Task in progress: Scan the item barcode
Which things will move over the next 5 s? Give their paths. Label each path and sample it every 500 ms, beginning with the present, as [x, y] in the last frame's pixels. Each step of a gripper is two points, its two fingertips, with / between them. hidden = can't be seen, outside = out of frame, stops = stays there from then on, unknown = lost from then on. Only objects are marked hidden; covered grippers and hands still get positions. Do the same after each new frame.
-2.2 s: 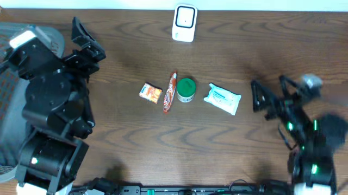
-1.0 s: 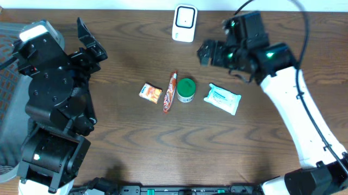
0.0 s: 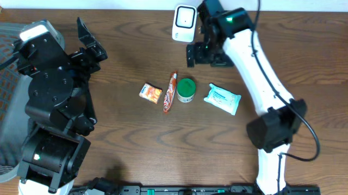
white jar with green lid: [186, 90] [186, 90] [186, 90] [186, 90] [185, 90] [187, 95] [188, 99] [189, 98] [189, 98] [207, 61] hidden
robot's right gripper: [190, 65]/[218, 65] [172, 81]/[198, 76] [173, 88]/[197, 84] [176, 96]/[199, 93] [175, 96]/[196, 93] [179, 100]/[194, 99] [177, 103]/[193, 102] [177, 102]/[192, 104] [177, 102]/[192, 104] [189, 62]/[203, 66] [253, 12]/[274, 15]

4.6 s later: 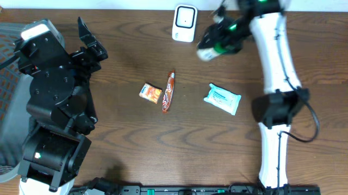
white jar with green lid: [212, 51] hidden hidden hidden hidden [186, 5] [186, 5] hidden [318, 67] [338, 92] [339, 100]
robot's left gripper: [39, 39]/[80, 21] [43, 37]/[84, 20] [46, 36]/[86, 19] [45, 35]/[86, 19] [45, 35]/[87, 20] [46, 35]/[87, 20] [55, 32]/[95, 18] stops
robot's right gripper: [199, 48]/[212, 53] [261, 2]/[285, 5] outside outside outside [178, 6]/[193, 4] [183, 8]/[196, 4] [236, 10]/[253, 6] [303, 55]/[318, 65] [340, 90]/outside [335, 94]/outside

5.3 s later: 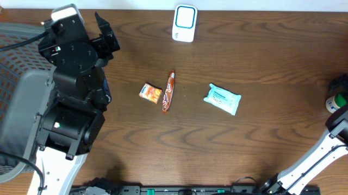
light teal wipes packet: [222, 99] [222, 99] [222, 99] [222, 99] [223, 98] [215, 95] [194, 89] [181, 84] [181, 84] [181, 84] [183, 83]
red candy bar: [169, 92] [169, 92] [169, 92] [169, 92] [169, 92] [167, 91] [163, 91] [161, 91] [161, 91] [161, 91] [158, 92]
robot's left gripper: [55, 29]/[96, 15] [53, 33]/[94, 19] [44, 38]/[87, 25] [44, 31]/[87, 18] [49, 29]/[91, 17] [49, 29]/[91, 17] [49, 30]/[92, 18] [52, 30]/[94, 18] [62, 27]/[102, 18] stops
robot's right gripper: [333, 90]/outside outside [255, 35]/[279, 49] [202, 69]/[228, 72] [208, 96]/[221, 96] [206, 89]/[206, 89] [169, 83]/[169, 83] [173, 89]/[187, 87] [179, 83]/[199, 78] [186, 83]/[203, 86] [183, 90]/[183, 90]

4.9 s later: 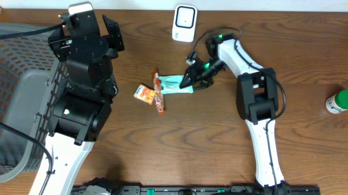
light teal wipes packet: [176, 84] [212, 77] [234, 74] [207, 86] [198, 101] [198, 101] [198, 101] [198, 101] [198, 101] [198, 98] [197, 87]
robot's left gripper: [62, 27]/[102, 18] [62, 27]/[102, 18] [62, 27]/[102, 17] [62, 25]/[102, 15] [30, 30]/[75, 14] [28, 32]/[72, 15] [33, 33]/[75, 15] [41, 30]/[82, 14] stops
robot's right gripper: [181, 88]/[188, 90] [198, 86]/[198, 86] [243, 69]/[243, 69] [209, 97]/[209, 97] [189, 119]/[200, 105] [165, 116]/[187, 101] [197, 89]/[214, 81] [201, 97]/[217, 88] [199, 101]/[211, 95] [205, 101]/[205, 100] [206, 83]/[206, 83]

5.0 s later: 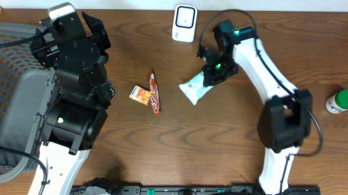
light teal wipes packet: [197, 87] [209, 69] [221, 52] [234, 23] hidden [206, 3] [197, 10] [189, 17] [185, 26] [194, 33] hidden
robot's left gripper: [41, 31]/[82, 16] [41, 32]/[82, 16] [41, 32]/[82, 16] [41, 32]/[82, 16] [42, 32]/[83, 17] [42, 32]/[83, 17] [56, 28]/[94, 17] [63, 27]/[99, 16] [63, 27]/[99, 16] [62, 25]/[99, 14] [55, 26]/[93, 13]
robot's right gripper: [206, 83]/[206, 83] [223, 64]/[223, 64] [232, 72]/[233, 72] [246, 24]/[247, 24] outside outside [193, 13]/[193, 13] [190, 16]/[190, 15] [184, 33]/[184, 32] [191, 40]/[191, 40] [281, 33]/[281, 32]

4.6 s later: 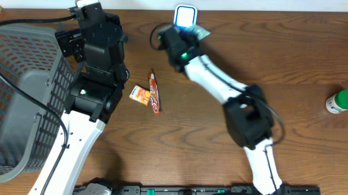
light teal wipes packet: [196, 34] hidden hidden hidden [316, 80] stops
red candy bar: [154, 92] [154, 92] [154, 92] [154, 92] [154, 92] [154, 92] [154, 92] [160, 93] [162, 94] [162, 94] hidden
robot's left gripper: [62, 25]/[99, 14] [55, 26]/[93, 13] [56, 29]/[94, 15] stops
robot's right gripper: [198, 34]/[198, 34] [297, 44]/[297, 43] [326, 83]/[341, 82] [260, 65]/[287, 60] [175, 92]/[193, 84] [148, 91]/[167, 80] [148, 92]/[165, 82] [158, 84]/[158, 84] [159, 94]/[179, 82] [152, 107]/[167, 89] [151, 113]/[166, 94]

